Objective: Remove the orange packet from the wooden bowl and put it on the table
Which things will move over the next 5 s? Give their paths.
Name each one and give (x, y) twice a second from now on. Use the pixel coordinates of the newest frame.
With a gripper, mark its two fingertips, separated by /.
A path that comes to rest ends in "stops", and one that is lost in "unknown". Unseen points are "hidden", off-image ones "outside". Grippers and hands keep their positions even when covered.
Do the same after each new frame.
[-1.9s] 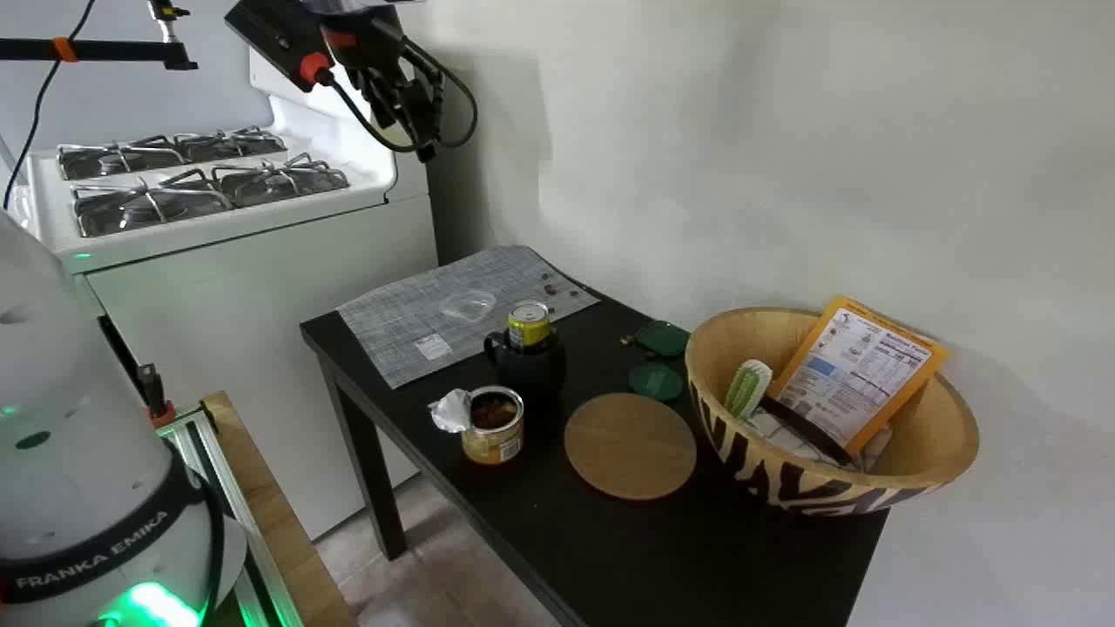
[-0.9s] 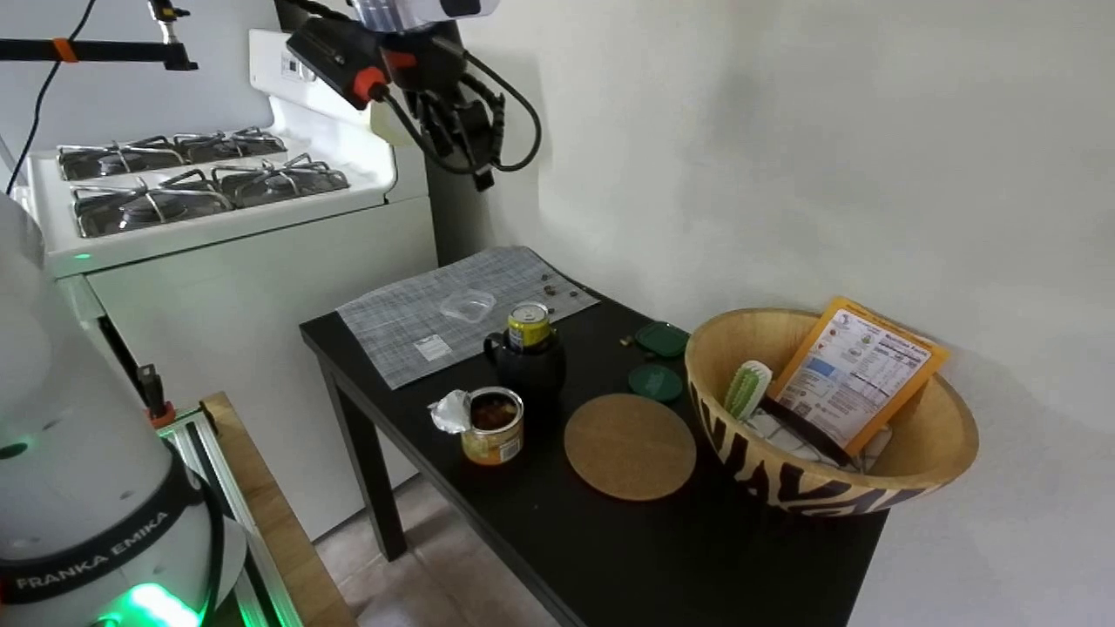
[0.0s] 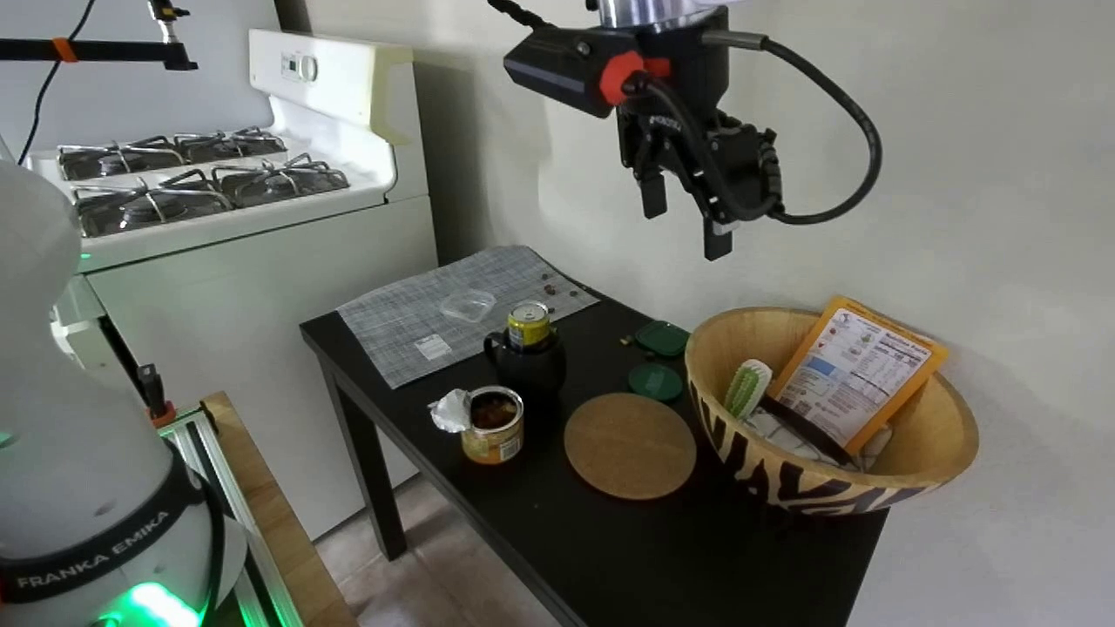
gripper: (717, 254)/(658, 218) (742, 262)/(681, 225) (861, 302)/(790, 261) (889, 276)/(828, 246) (890, 282)/(830, 252) (875, 321)/(823, 290) (878, 328)/(827, 296) (877, 320)/(826, 294) (870, 332)/(821, 310) stops

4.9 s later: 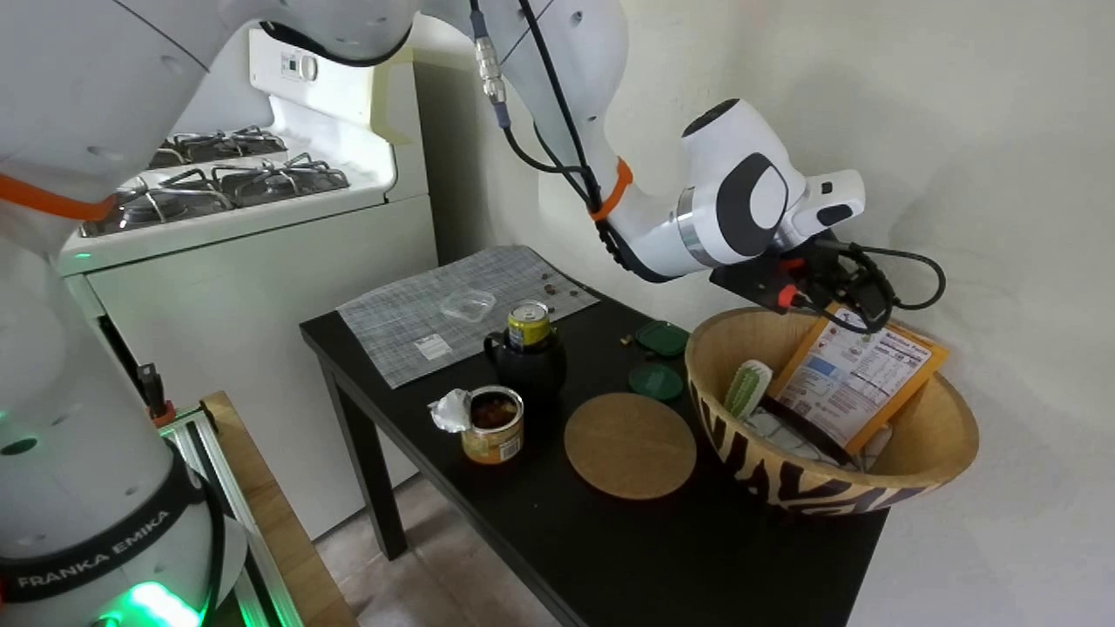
orange packet: (850, 376) (857, 379) (864, 369) (876, 280) (889, 191) (860, 122) (788, 103) (730, 148) (670, 165) (623, 179) (606, 224)
gripper: (875, 325)/(825, 306) (878, 327)/(845, 315) (862, 313)/(859, 312) (857, 309)/(856, 308) (930, 178)/(928, 178) (805, 13)/(804, 14) (773, 19)/(772, 20) (712, 103)/(711, 103) (614, 141)/(613, 141) (597, 133)/(596, 133) (596, 175)/(596, 175)

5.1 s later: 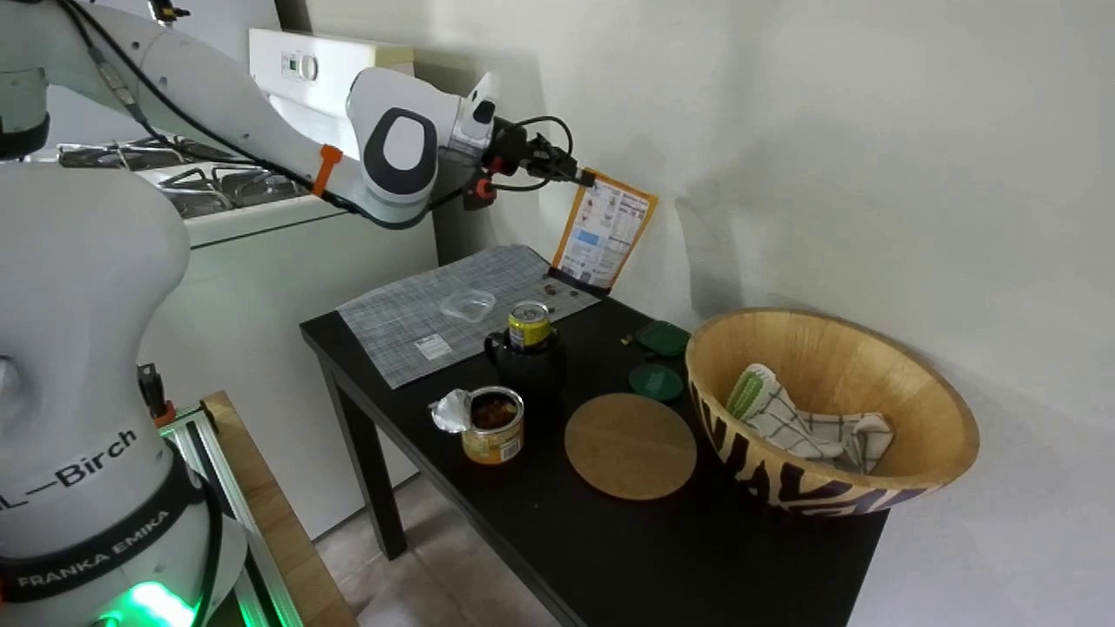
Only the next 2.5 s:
orange packet: (603, 232) (570, 276) (570, 285) (572, 293) stops
gripper: (591, 183)/(591, 184) (562, 226)/(562, 226) (574, 234)/(573, 234) (592, 245)/(592, 245) (587, 226)/(580, 232) (575, 165)/(566, 177)

